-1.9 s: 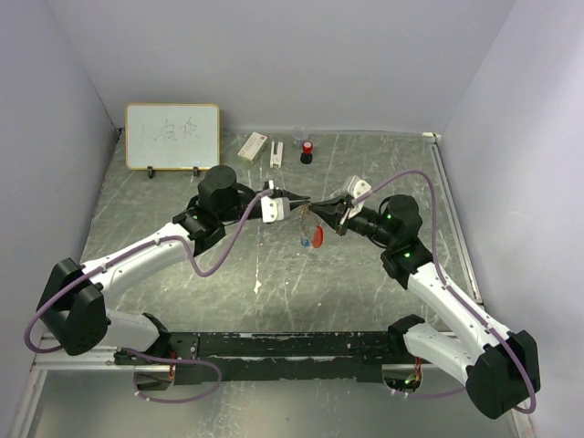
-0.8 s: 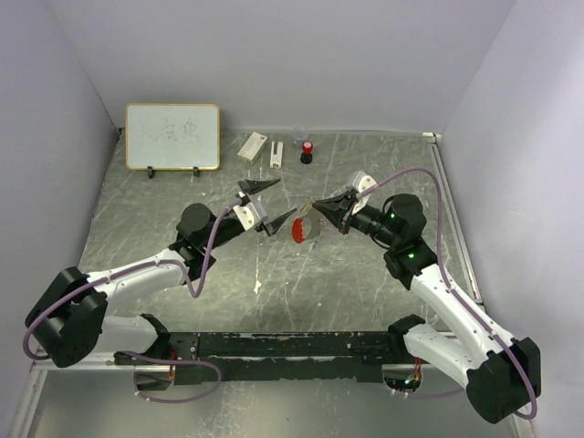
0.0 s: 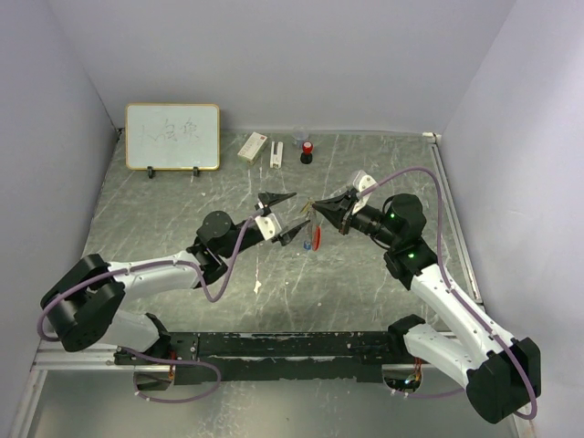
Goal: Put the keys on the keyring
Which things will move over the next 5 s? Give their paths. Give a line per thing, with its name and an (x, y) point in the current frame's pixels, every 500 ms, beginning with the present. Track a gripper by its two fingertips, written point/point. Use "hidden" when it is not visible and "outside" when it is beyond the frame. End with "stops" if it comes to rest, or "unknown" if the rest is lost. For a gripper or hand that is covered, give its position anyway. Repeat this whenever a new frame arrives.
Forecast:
metal keyring with red grip: (314, 229) (314, 228) (307, 227) (307, 225) (306, 227) (302, 218) (298, 219) (308, 212) (309, 212) (308, 213) (304, 217)
blue key tag: (307, 245) (306, 239) (307, 237) (312, 243) (315, 248) hidden (293, 245) (295, 241) (290, 245) (304, 238) hidden
small yellow key: (306, 207) (306, 205) (307, 203) (307, 200) (305, 199) (303, 192) (298, 196) (302, 195) (302, 183) (303, 187) (301, 194)
robot's left gripper: (297, 194)/(310, 219) (302, 189)/(313, 210) (309, 194)/(313, 202) (310, 196)/(310, 196) (307, 196)/(307, 196) (305, 188)/(305, 188) (300, 194)/(300, 194) (303, 193)/(303, 193) (303, 178)/(303, 178) (305, 183)/(305, 183) (305, 195)/(305, 195)
robot's right gripper: (313, 203)/(314, 202) (313, 203)/(313, 202) (313, 203)/(313, 202) (313, 203)/(314, 203) (312, 202)/(312, 201) (307, 194)/(308, 194) (304, 201)/(304, 201) (305, 205)/(315, 193) (318, 207)/(330, 194) (316, 210)/(326, 194) (312, 216)/(319, 200)

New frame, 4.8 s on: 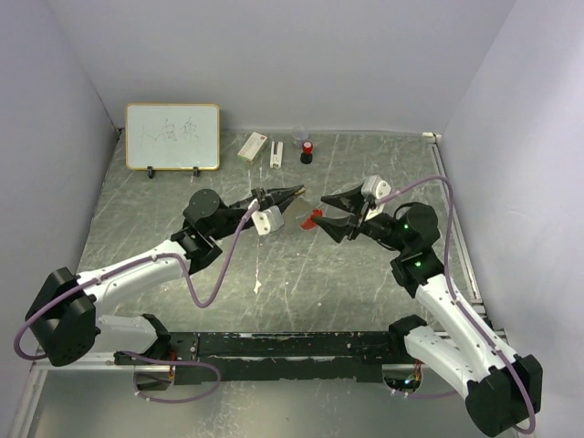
metal keyring with red grip: (303, 213) (306, 227) (305, 228) (305, 229) (306, 228) (305, 229) (307, 228) (310, 225) (311, 226) (308, 233) (306, 238)
blue key tag: hidden (295, 254) (290, 248) (286, 243) (292, 244) (298, 245) (295, 247) (300, 250) (302, 250) (297, 246) (297, 253)
small yellow key: (300, 191) (302, 202) (303, 202) (304, 202) (305, 200) (306, 200) (306, 200) (305, 198) (304, 198) (301, 205) (300, 211)
robot's left gripper: (304, 189)/(304, 189) (306, 199)/(306, 199) (307, 202)/(307, 202) (308, 201)/(308, 201) (310, 199)/(310, 199) (310, 198)/(310, 198) (309, 197)/(309, 197) (308, 194)/(308, 194) (308, 197)/(308, 197) (304, 206)/(304, 206) (305, 214)/(305, 214)
robot's right gripper: (312, 215)/(321, 198) (314, 207)/(317, 201) (310, 207)/(312, 202) (308, 206)/(308, 204) (307, 209)/(308, 206) (307, 206)/(308, 204) (309, 204)/(309, 203) (315, 202)/(317, 199) (317, 204)/(319, 202) (319, 217)/(329, 207) (313, 221)/(319, 213)

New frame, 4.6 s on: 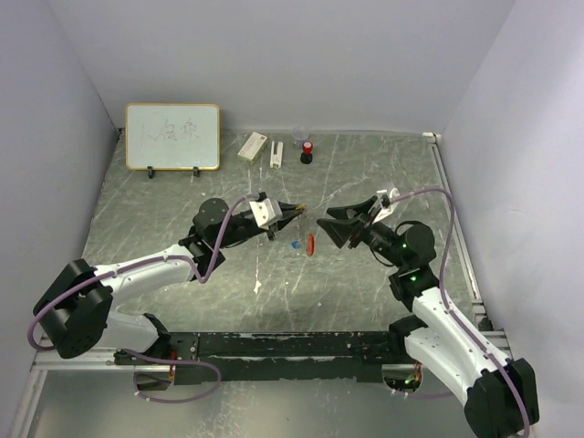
metal keyring with red grip: (307, 235) (305, 239) (307, 239) (304, 238) (301, 238) (301, 236) (299, 234) (302, 213) (305, 191) (298, 211) (291, 233)
blue key tag: (296, 245) (297, 257) (301, 258) (304, 257) (301, 259) (302, 260) (300, 255) (308, 236) (316, 218) (301, 237) (284, 257)
small yellow key: (300, 207) (300, 212) (301, 211) (303, 210) (304, 208) (307, 204) (302, 204) (301, 188) (299, 172) (296, 185) (293, 201)
robot's left gripper: (305, 208)/(305, 208) (304, 214)/(304, 214) (306, 210)/(306, 210) (307, 211)/(307, 211) (308, 210)/(308, 210) (312, 205)/(312, 205) (304, 209)/(304, 209) (303, 204)/(303, 204) (302, 174)/(302, 174) (304, 185)/(304, 185) (297, 204)/(297, 204)
robot's right gripper: (319, 218)/(327, 209) (310, 223)/(315, 216) (304, 221)/(307, 216) (303, 222)/(305, 218) (301, 216)/(302, 216) (303, 211)/(304, 211) (297, 217)/(297, 216) (296, 214)/(297, 214) (304, 242)/(318, 227) (316, 220)/(335, 208) (316, 219)/(336, 204)

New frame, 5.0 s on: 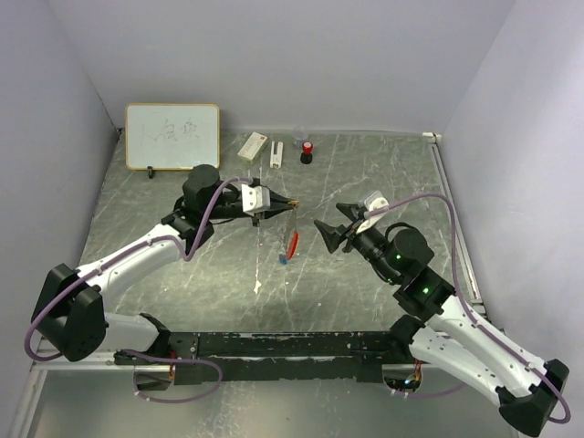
metal keyring with red grip: (290, 235) (295, 237) (288, 242) (293, 241) (294, 238) (292, 235) (300, 232) (307, 228) (306, 227) (302, 226) (302, 222)
blue key tag: (283, 259) (306, 233) hidden (277, 267) (293, 254) (288, 240) (281, 250) (290, 250) (291, 249) (287, 250) (288, 252)
small yellow key: (293, 203) (290, 212) (289, 214) (289, 214) (289, 214) (291, 210) (293, 203) (298, 199) stops
robot's right gripper: (316, 219)/(335, 204) (308, 223)/(322, 207) (299, 229)/(305, 214) (294, 227)/(298, 215) (291, 223)/(293, 215) (293, 217)/(294, 216) (301, 212)/(302, 212) (303, 204)/(304, 204) (301, 207)/(302, 206) (296, 211)/(297, 210) (310, 209)/(318, 201)

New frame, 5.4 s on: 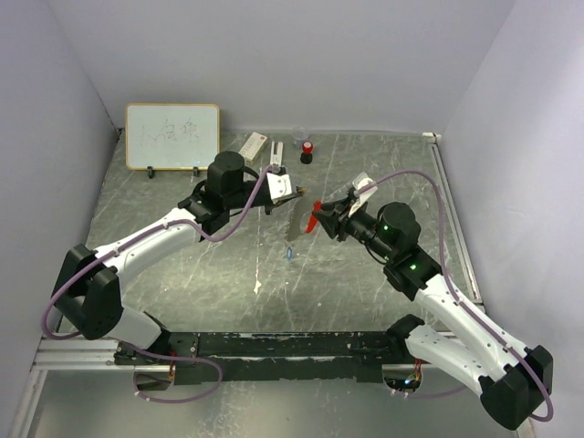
metal keyring with red grip: (304, 217) (308, 212) (311, 212) (308, 215) (311, 220) (311, 205) stops
blue key tag: (289, 253) (293, 244) (299, 230) (299, 242) (304, 254) (298, 227) (301, 235) stops
robot's right gripper: (313, 211)/(319, 205) (308, 208)/(313, 204) (307, 204)/(310, 201) (306, 203)/(308, 201) (305, 201)/(307, 200) (311, 198)/(312, 197) (318, 202)/(326, 196) (312, 203)/(321, 197) (310, 200)/(316, 195) (309, 196)/(315, 191) (313, 193)/(314, 192)

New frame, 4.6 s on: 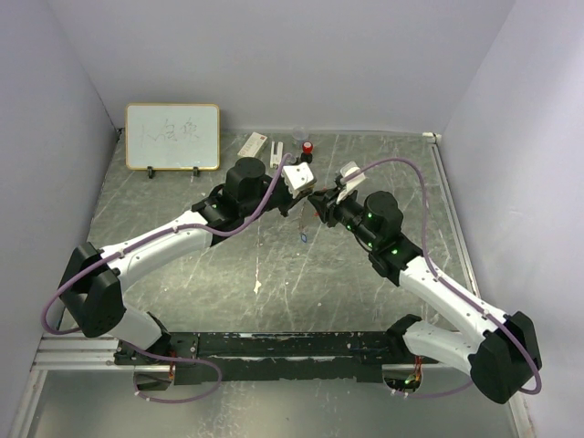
metal keyring with red grip: (310, 207) (315, 202) (319, 204) (320, 205) (319, 203) (319, 200) (319, 201) (319, 203) (321, 201) (322, 199) (324, 196)
blue key tag: (303, 237) (301, 235) (310, 239) (314, 245) (313, 243) (311, 240) (310, 241) (309, 241) (313, 239) (313, 235) (312, 232)
robot's right gripper: (309, 195)/(314, 192) (317, 191)/(318, 191) (326, 192)/(326, 192) (328, 193)/(328, 193) (329, 188)/(330, 187) (330, 185)/(331, 185) stops

